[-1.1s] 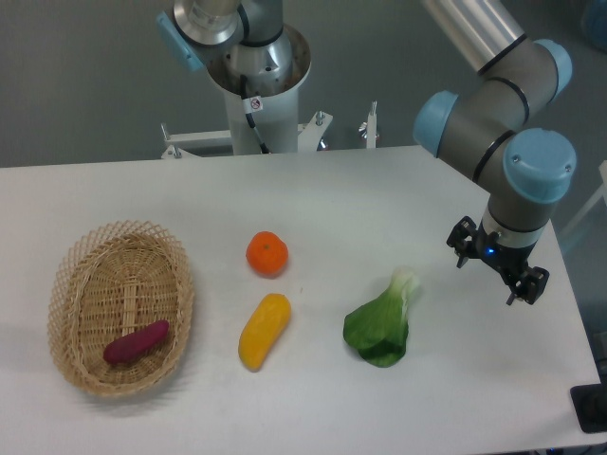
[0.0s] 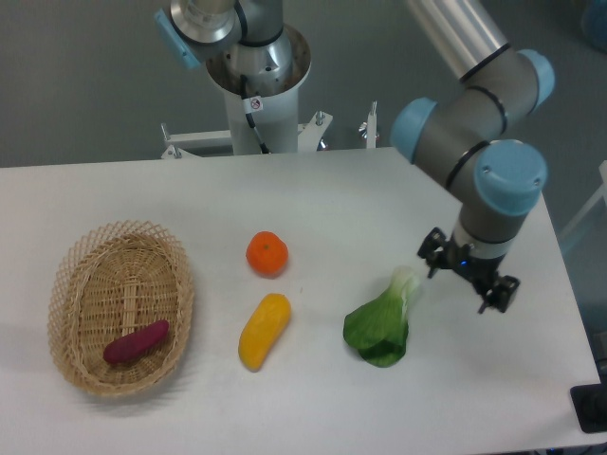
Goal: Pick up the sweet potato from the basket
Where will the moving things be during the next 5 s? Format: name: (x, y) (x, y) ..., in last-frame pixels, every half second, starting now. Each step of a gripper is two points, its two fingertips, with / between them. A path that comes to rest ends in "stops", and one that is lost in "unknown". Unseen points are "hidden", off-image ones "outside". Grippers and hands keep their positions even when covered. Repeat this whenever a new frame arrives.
purple sweet potato: (136, 342) (136, 342) (136, 342) (136, 342) (136, 342) (136, 342) (136, 342) (132, 340) (137, 336) (179, 336) (273, 334)
gripper: (484, 304)/(436, 273) (390, 336)/(345, 302) (287, 358)/(245, 320) (174, 365)/(139, 325) (143, 363)/(114, 322) (141, 364)/(113, 323) (142, 365)/(115, 325) (133, 355)/(124, 342) (123, 347)/(115, 337) (165, 348)/(155, 338) (272, 350)/(260, 342)

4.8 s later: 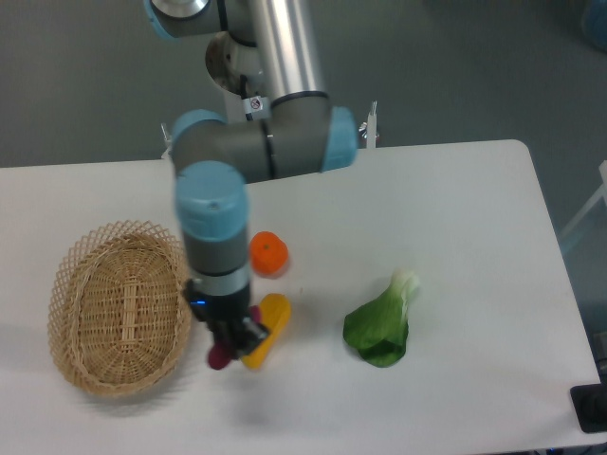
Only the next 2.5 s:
purple sweet potato: (233, 338) (351, 326) (440, 293) (498, 286) (508, 287) (508, 287)
gripper: (233, 351)/(221, 343) (356, 334)/(343, 326) (449, 295)/(437, 288) (505, 292)/(492, 284) (515, 292)/(501, 284) (514, 292)/(501, 284)

